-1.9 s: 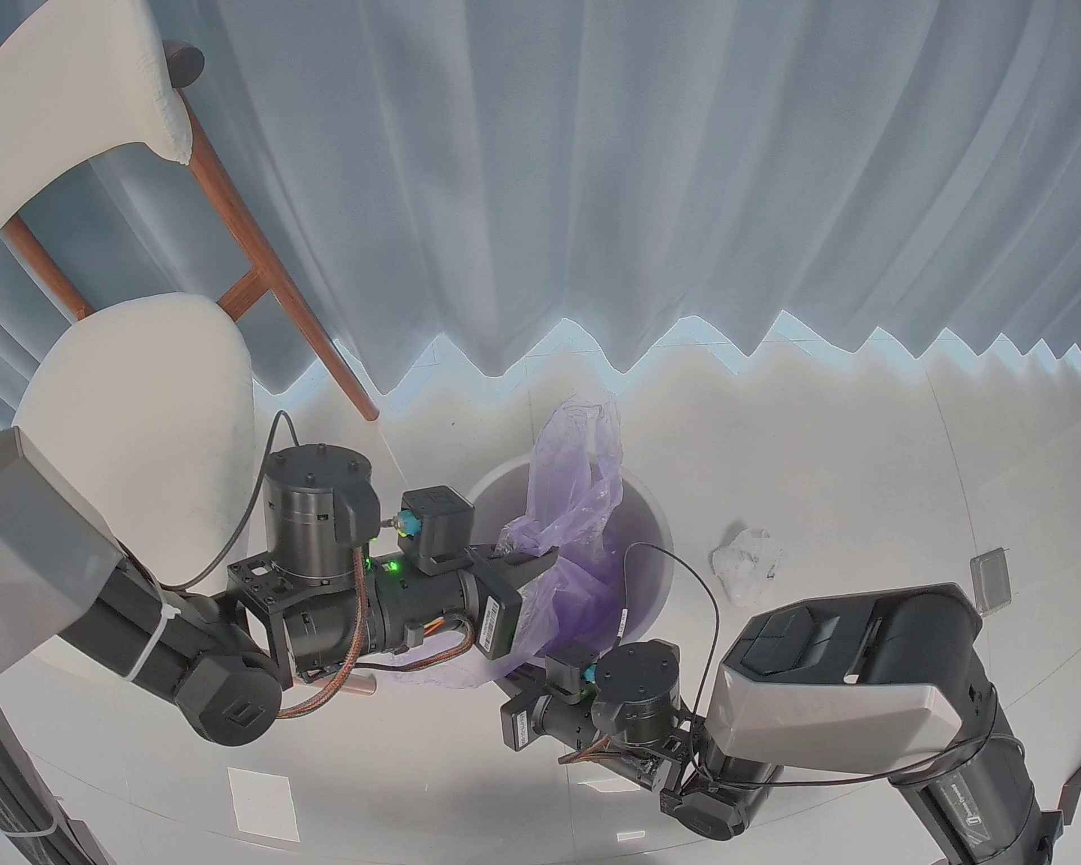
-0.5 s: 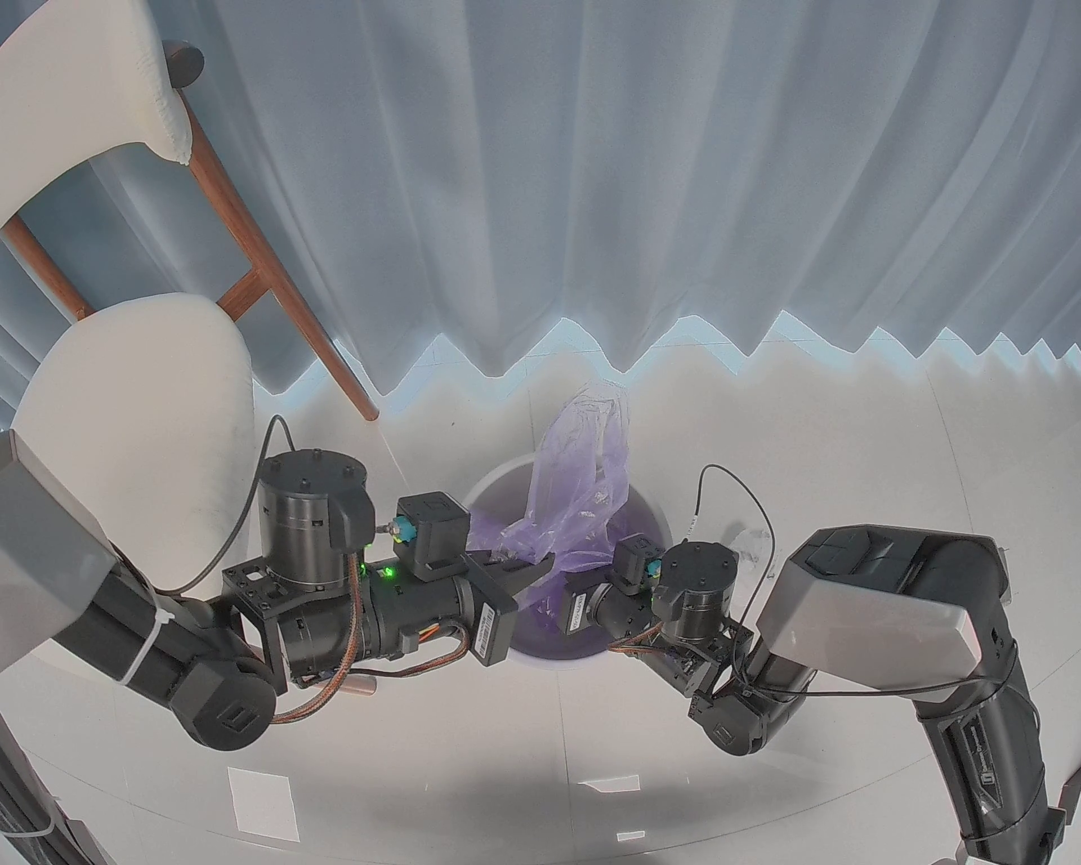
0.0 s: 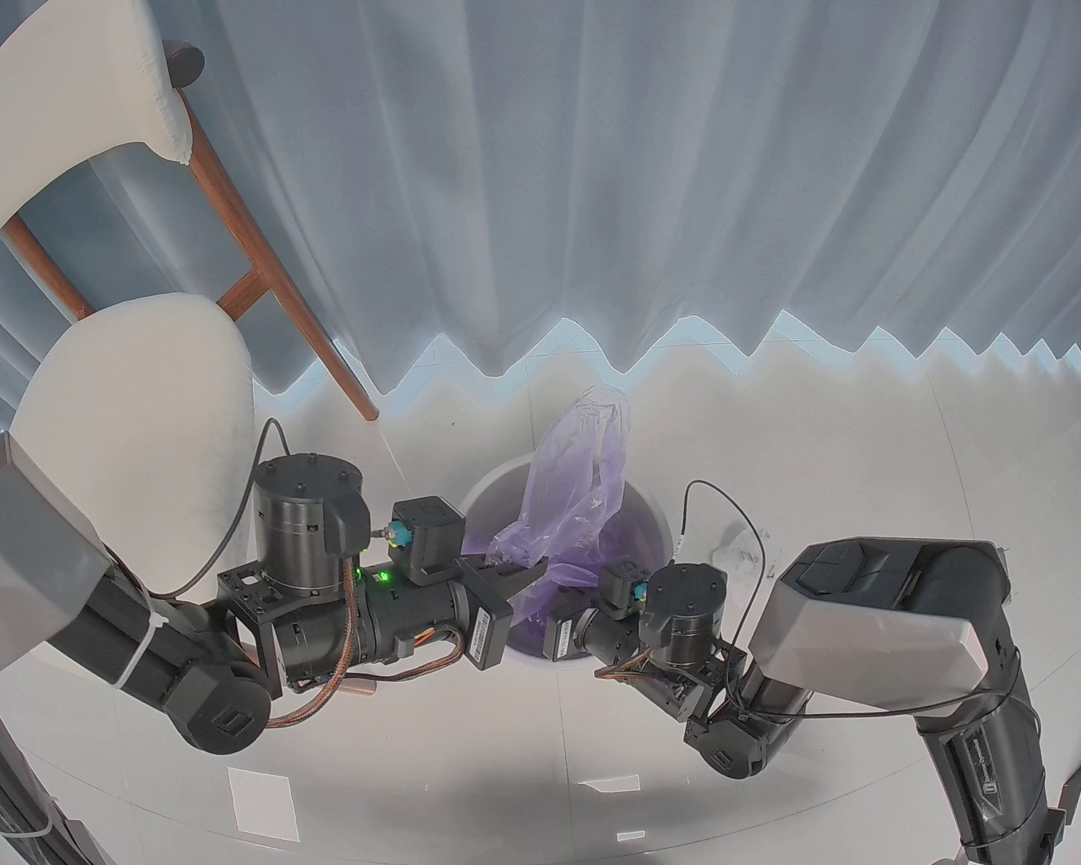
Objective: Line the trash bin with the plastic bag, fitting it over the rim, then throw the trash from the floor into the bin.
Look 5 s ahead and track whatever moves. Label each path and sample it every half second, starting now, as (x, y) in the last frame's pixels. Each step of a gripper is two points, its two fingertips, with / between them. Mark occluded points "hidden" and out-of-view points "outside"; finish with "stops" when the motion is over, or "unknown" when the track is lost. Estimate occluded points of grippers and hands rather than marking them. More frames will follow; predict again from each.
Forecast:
translucent purple plastic bag: (556, 524) (561, 527) (560, 529) (559, 531) (559, 547) stops
robot's left gripper: (538, 555)/(543, 558) (535, 558)/(539, 561) (531, 557)/(535, 560) (524, 573)/(528, 577) (505, 593)/(509, 598) (496, 588)/(500, 592) (503, 592)/(507, 597) (510, 596)/(514, 601) stops
robot's right gripper: (539, 578)/(543, 576) (539, 621)/(543, 619) (567, 632)/(572, 629) (595, 601)/(600, 599) (628, 560)/(633, 559) (686, 522)/(691, 522) (696, 455)/(701, 456) (697, 435)/(702, 436) (647, 462)/(721, 469) (636, 495)/(731, 499) (621, 517)/(716, 518)

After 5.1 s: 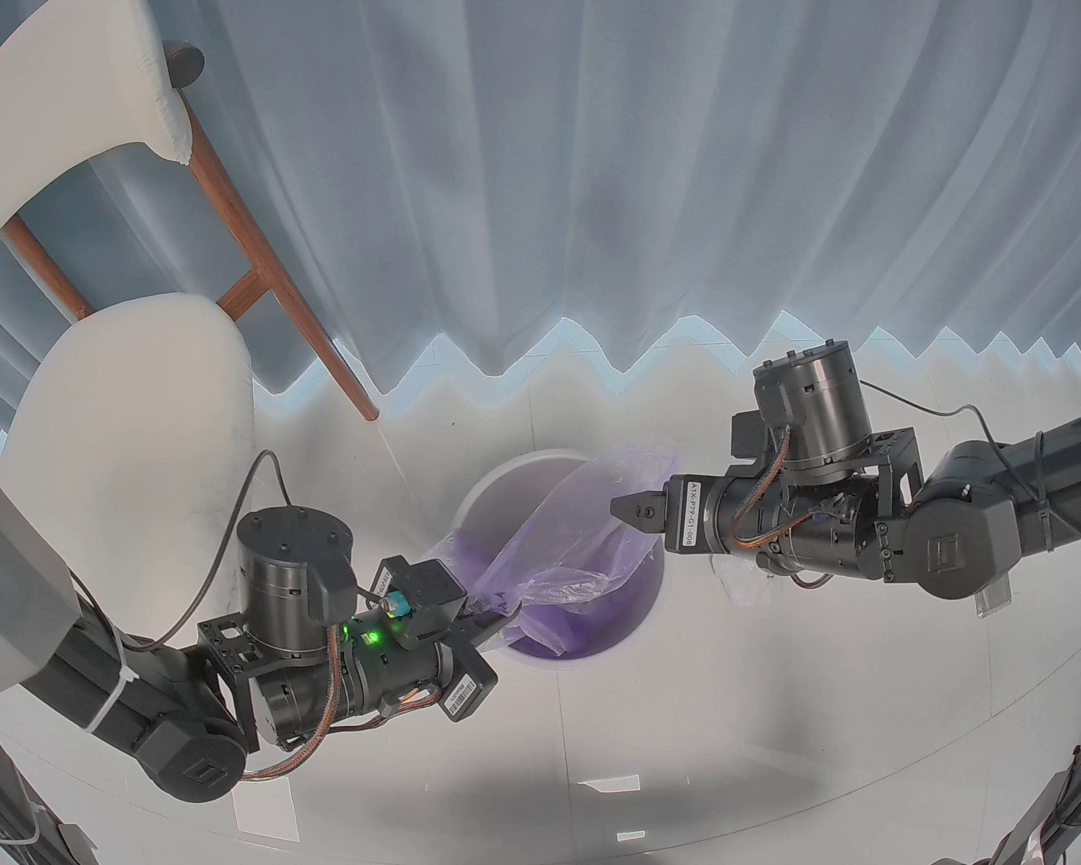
translucent purple plastic bag: (566, 551) (564, 554) (563, 556) (562, 559) (562, 561) (570, 558) (583, 549) (606, 555) (622, 579) (625, 595) (625, 601)
robot's left gripper: (510, 597)/(514, 602) (513, 598)/(517, 603) (519, 603)/(523, 608) (521, 603)/(525, 607) (521, 605)/(525, 609) (523, 607)/(527, 611) (562, 634)/(566, 639) (617, 659)/(621, 664) (678, 682)/(682, 686) (696, 704)/(702, 709) (649, 670)/(738, 741)
robot's right gripper: (616, 513)/(710, 515) (604, 530)/(696, 531) (594, 540)/(683, 540) (589, 549)/(679, 549) (613, 541)/(619, 541) (626, 517)/(632, 518) (646, 499)/(651, 499) (687, 480)/(692, 480) (707, 500)/(712, 500) (715, 494)/(720, 494) (723, 498)/(728, 498)

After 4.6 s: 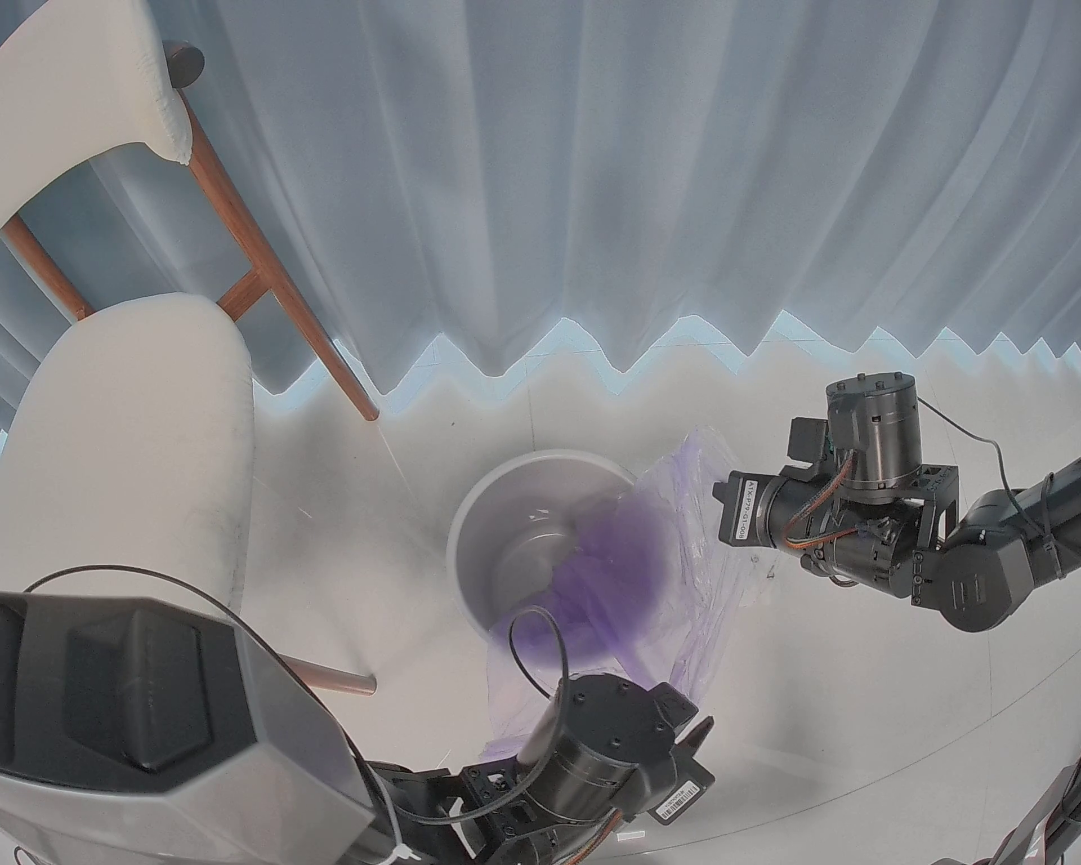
translucent purple plastic bag: (625, 598) (625, 602) (625, 606) (625, 610) (626, 612) (627, 614) (626, 618) stops
robot's left gripper: (684, 696)/(708, 715) (641, 672)/(732, 744) (547, 649)/(647, 724) (469, 636)/(575, 691) (423, 639)/(514, 670) (408, 602)/(501, 618) (406, 610)/(493, 658) (460, 647)/(535, 724) (473, 665)/(541, 750) (501, 705)/(561, 791) (517, 709)/(574, 796)
robot's right gripper: (716, 496)/(721, 496) (724, 498)/(729, 498) (727, 508)/(732, 508) (729, 506)/(734, 506) (734, 515)/(738, 515) (744, 518)/(749, 518) (750, 525)/(755, 525) (743, 528)/(748, 528) (737, 532)/(742, 532) (733, 533)/(738, 533) (728, 531)/(733, 531)

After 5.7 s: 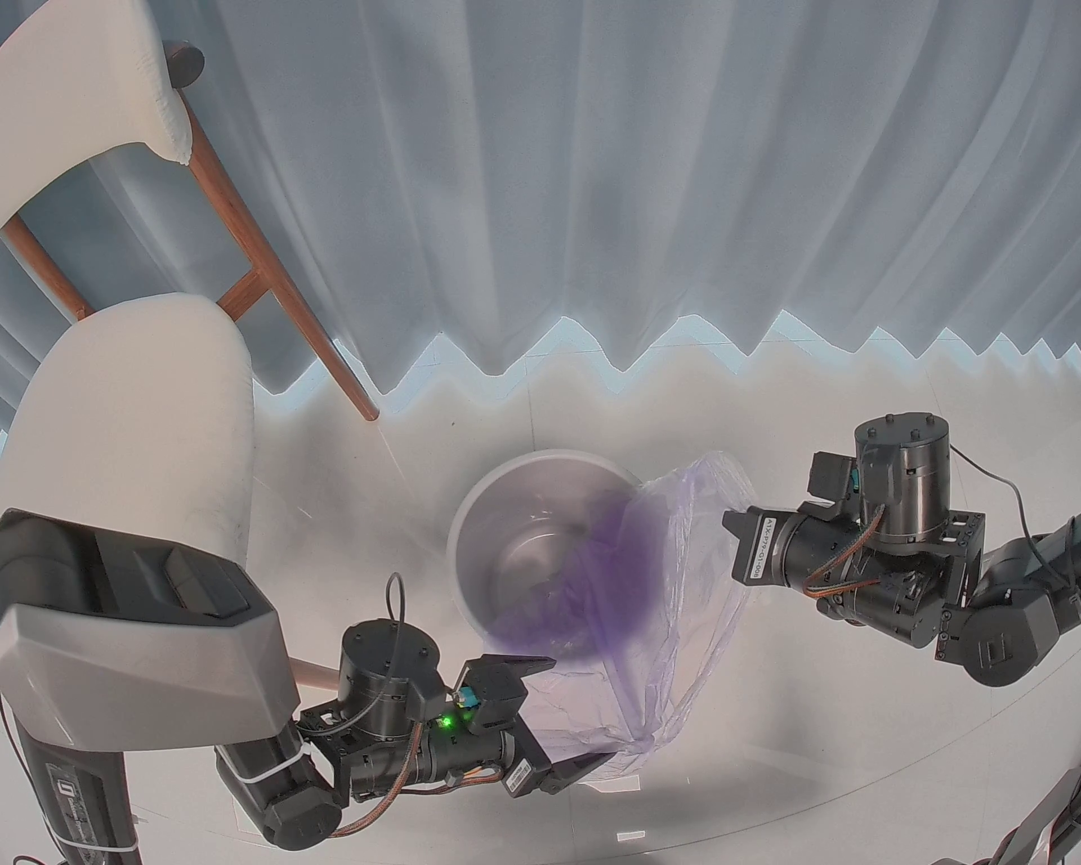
translucent purple plastic bag: (620, 613) (622, 613) (609, 612) (584, 610) (563, 562) (552, 537) (556, 531) (568, 531) (580, 532) (589, 542) (592, 550)
robot's left gripper: (554, 661)/(614, 741) (591, 697)/(595, 702) (552, 628)/(556, 631) (488, 544)/(492, 546) (459, 483)/(464, 484) (467, 445)/(471, 445) (459, 401)/(463, 402) (449, 401)/(453, 402) (441, 389)/(445, 390) (476, 408)/(481, 409) (467, 411)/(471, 411)
robot's right gripper: (726, 525)/(731, 525) (729, 527)/(734, 528) (734, 531)/(739, 531) (741, 520)/(746, 521) (717, 462)/(721, 462) (702, 432)/(706, 432) (696, 449)/(700, 450) (695, 457)/(700, 457) (701, 454)/(705, 454) (705, 455)/(710, 455) (714, 464)/(718, 464)

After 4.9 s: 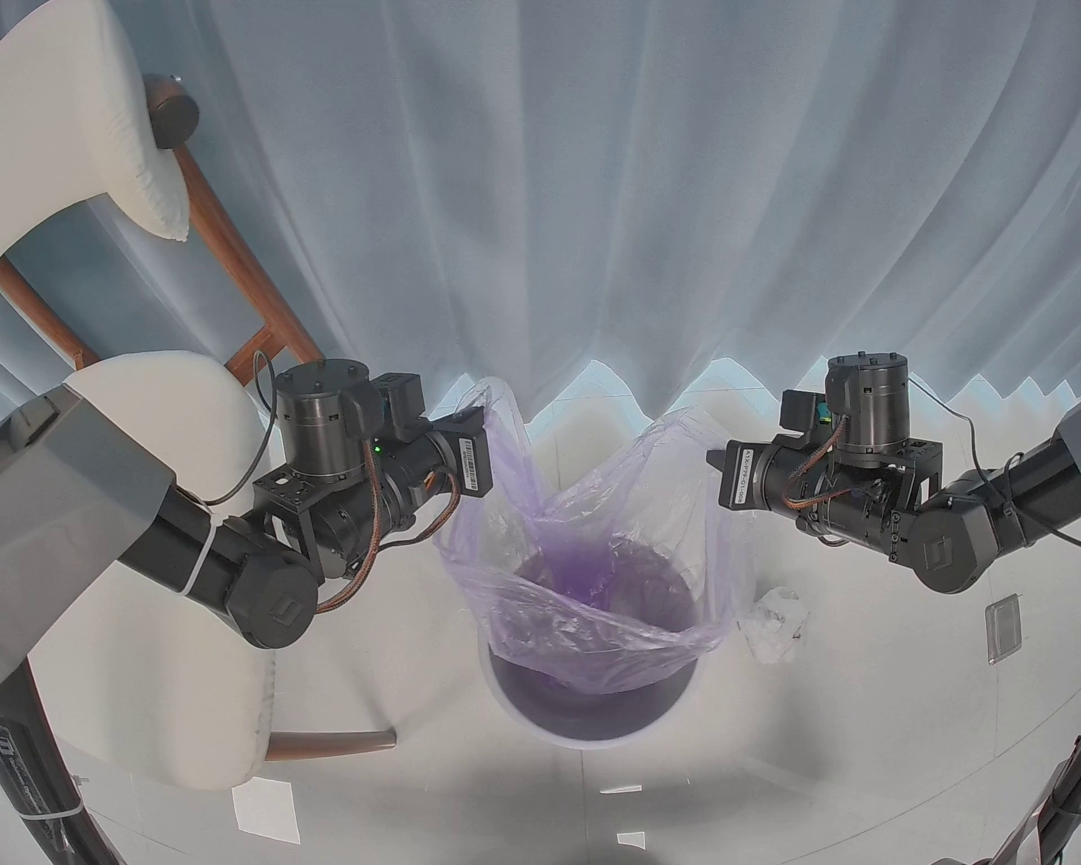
translucent purple plastic bag: (596, 549) (578, 549) (577, 545) (575, 559) (571, 581) (571, 608) (571, 617) (569, 608) (557, 593) stops
robot's left gripper: (474, 409)/(479, 409) (445, 441)/(449, 441) (428, 460)/(432, 460) (429, 488)/(433, 489) (422, 528)/(426, 529) (419, 569)/(423, 570) (418, 577)/(428, 578) (386, 548)/(468, 556) (378, 472)/(469, 475) (354, 438)/(456, 442) (292, 463)/(388, 465)
robot's right gripper: (710, 461)/(714, 461) (727, 477)/(731, 477) (735, 480)/(739, 480) (722, 506)/(726, 506) (721, 542)/(724, 542) (724, 581)/(728, 581) (731, 601)/(735, 600) (703, 596)/(770, 589) (719, 554)/(786, 548) (749, 531)/(817, 523) (822, 549)/(887, 538)

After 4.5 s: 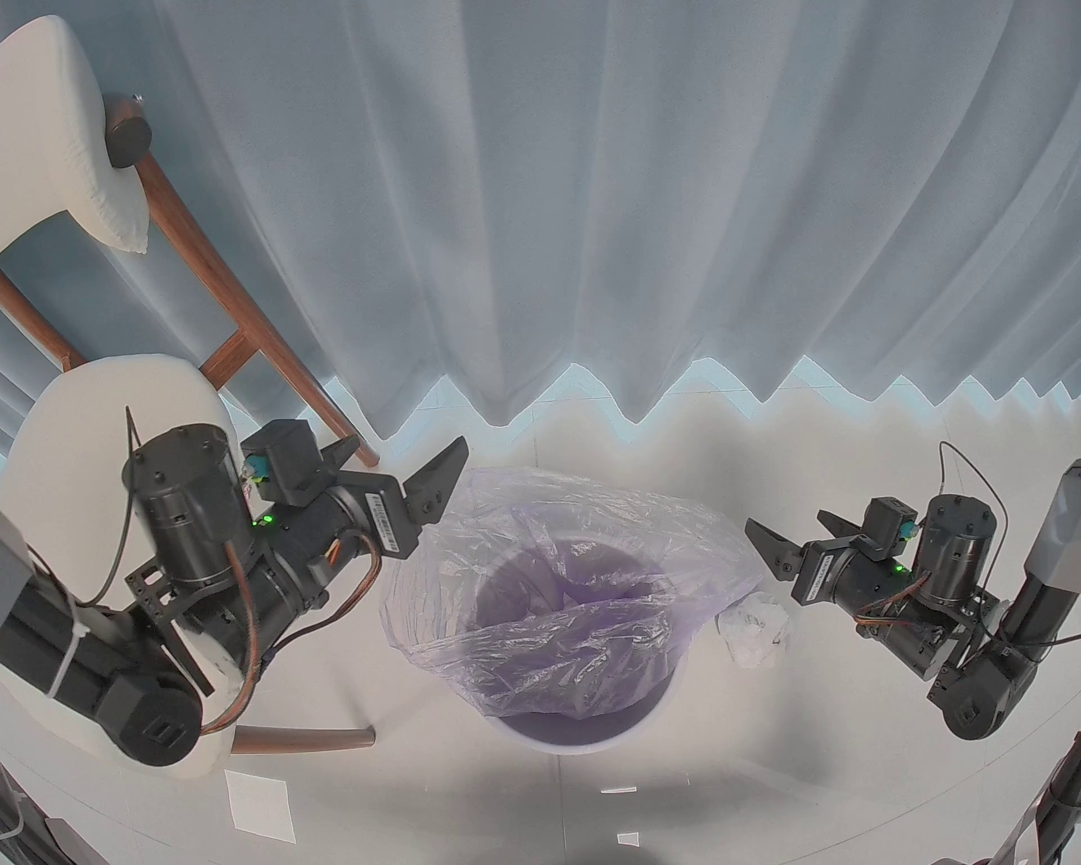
robot's left gripper: (354, 438)/(456, 442) (292, 463)/(388, 465) (287, 497)/(365, 479) (347, 540)/(408, 515) (390, 661)/(444, 615) (405, 666)/(463, 602) (449, 653)/(507, 580) (455, 629)/(513, 552) (431, 654)/(484, 561) (447, 693)/(503, 606) (470, 667)/(518, 579)
robot's right gripper: (749, 531)/(817, 523) (822, 549)/(887, 538) (892, 551)/(952, 549) (935, 531)/(991, 539) (947, 525)/(1003, 534) (954, 524)/(1010, 535) (953, 529)/(1009, 540) stops

